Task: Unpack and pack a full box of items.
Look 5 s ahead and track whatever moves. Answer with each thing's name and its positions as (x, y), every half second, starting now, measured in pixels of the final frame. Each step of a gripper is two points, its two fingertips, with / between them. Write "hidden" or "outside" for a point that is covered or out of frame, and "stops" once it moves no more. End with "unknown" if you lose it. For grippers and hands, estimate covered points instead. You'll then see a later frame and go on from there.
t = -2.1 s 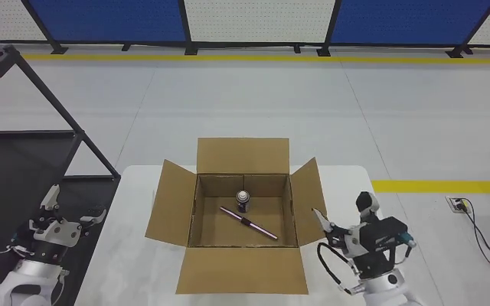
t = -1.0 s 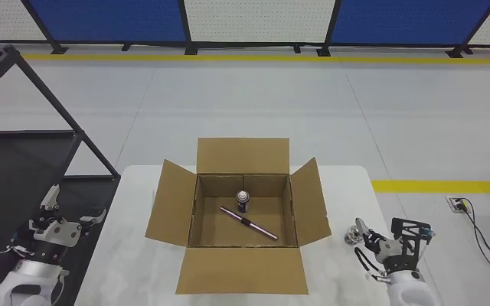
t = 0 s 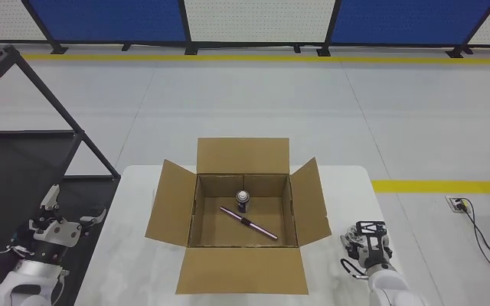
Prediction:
silver metal cylinder: (354, 235) (354, 235) (365, 225) (371, 206) (349, 196) (318, 199) (249, 197) (255, 199) (260, 201) (265, 203) (268, 204)
robot's right gripper: (338, 237)/(385, 237) (337, 235)/(377, 236) (351, 227)/(369, 227) (365, 198)/(389, 195) (332, 198)/(356, 189) (303, 204)/(325, 190) (242, 205)/(258, 188) (251, 211)/(265, 198) (252, 212)/(266, 199) (255, 208)/(269, 198) (256, 208)/(269, 198)

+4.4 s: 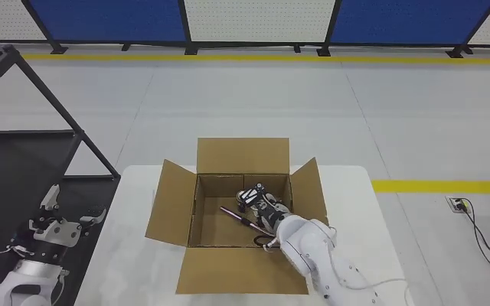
silver metal cylinder: (265, 203) (268, 203) (270, 204) (272, 204) stops
robot's right gripper: (253, 210)/(266, 199) (255, 207)/(269, 198) (257, 209)/(271, 201) (255, 209)/(268, 201) (255, 210)/(271, 200) (249, 216)/(281, 196) (247, 213)/(279, 194) (248, 212)/(280, 194) (244, 201)/(278, 183) (258, 201)/(304, 179) (256, 203)/(302, 180)

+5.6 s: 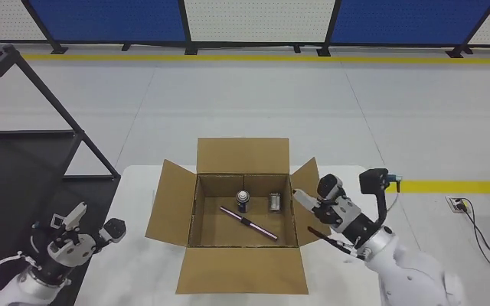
robot's left gripper: (124, 224)/(81, 204) (128, 235)/(88, 217) (129, 228)/(96, 206) (133, 224)/(104, 198) (138, 220)/(108, 195) (153, 214)/(126, 188) (174, 215)/(155, 187) (191, 220)/(179, 193) (205, 228)/(200, 201) (214, 231)/(216, 204) (214, 234)/(221, 206)
robot's right gripper: (292, 193)/(323, 179) (322, 191)/(337, 185) (325, 187)/(332, 192) (324, 190)/(321, 201) (286, 197)/(291, 203) (258, 204)/(270, 206) (255, 207)/(271, 210) (254, 209)/(270, 210) (246, 210)/(263, 210) (245, 212)/(261, 215) (242, 217)/(258, 218)

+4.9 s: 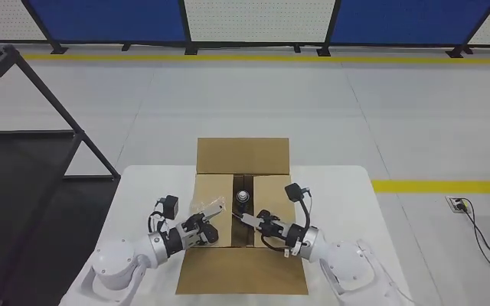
robot's left gripper: (214, 234)/(220, 206) (214, 235)/(221, 206) (214, 233)/(218, 205) (199, 216)/(187, 188) (122, 207)/(82, 182) (107, 229)/(71, 200) (122, 232)/(96, 201) (149, 237)/(130, 205) (150, 239)/(130, 203) (168, 241)/(157, 207) (169, 239)/(159, 207)
robot's right gripper: (242, 216)/(259, 218) (242, 218)/(259, 220) (242, 214)/(259, 218) (240, 213)/(256, 214) (224, 215)/(240, 215) (207, 222)/(225, 224) (197, 221)/(219, 225) (200, 215)/(220, 222) (203, 215)/(222, 222) stops

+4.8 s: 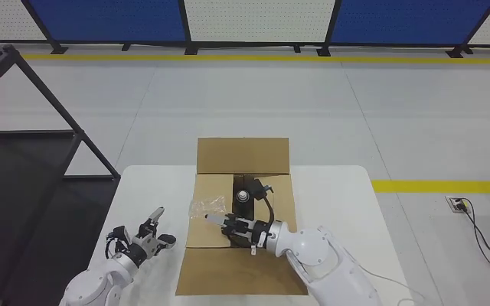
robot's left gripper: (171, 239)/(160, 207) (172, 237)/(161, 210) (145, 230)/(157, 214) (125, 225)/(155, 218) (119, 221)/(163, 223) (128, 211)/(173, 222) (148, 207)/(191, 218) (141, 210)/(185, 220) (137, 215)/(180, 226) (152, 212)/(193, 225) (154, 206)/(196, 218)

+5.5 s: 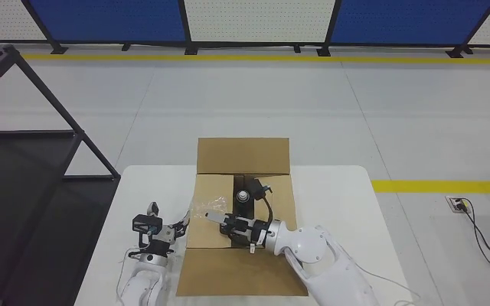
clear tape strip: (207, 207) (206, 206) (197, 206) (189, 206) (183, 210) (176, 213) (171, 214) (167, 213) (162, 213) (158, 214) (155, 214)
robot's left gripper: (150, 203)/(194, 211) (157, 200)/(196, 207) (173, 201)/(174, 201) (167, 201)/(167, 201) (156, 206)/(156, 206) (146, 209)/(146, 209) (137, 211)/(137, 211) (130, 212)/(131, 212) (122, 213)/(122, 213) (112, 214)/(112, 214) (108, 214)/(108, 214)

